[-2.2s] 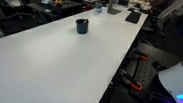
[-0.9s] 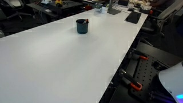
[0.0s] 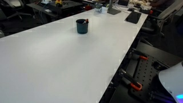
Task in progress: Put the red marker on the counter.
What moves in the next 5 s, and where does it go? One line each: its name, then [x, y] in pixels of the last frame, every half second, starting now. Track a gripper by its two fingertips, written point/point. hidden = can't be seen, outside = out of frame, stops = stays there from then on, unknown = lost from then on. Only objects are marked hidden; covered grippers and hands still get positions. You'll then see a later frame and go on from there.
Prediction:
red-capped marker: [83, 24] [83, 24] [83, 24] [83, 24] [83, 24] [83, 24] [83, 24] [83, 24] [83, 24] [83, 24] [82, 20]
gripper: outside [88, 2]/[89, 5] [87, 3]/[89, 6] [85, 10]/[87, 12] [85, 13]/[88, 16] [85, 14]/[87, 16] [84, 17]/[87, 20] [85, 18]/[87, 21] [85, 20]/[86, 21] [86, 21]/[86, 21] [85, 18]/[85, 18]

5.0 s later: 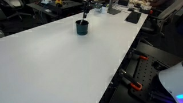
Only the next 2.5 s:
red-capped marker: [82, 20] [79, 9] [73, 3] [68, 10] [75, 23] [80, 32]
gripper: [85, 18]/[85, 18] [82, 3]/[82, 3] outside [70, 1]/[71, 2] [77, 18]/[78, 19] [81, 27]/[82, 28]

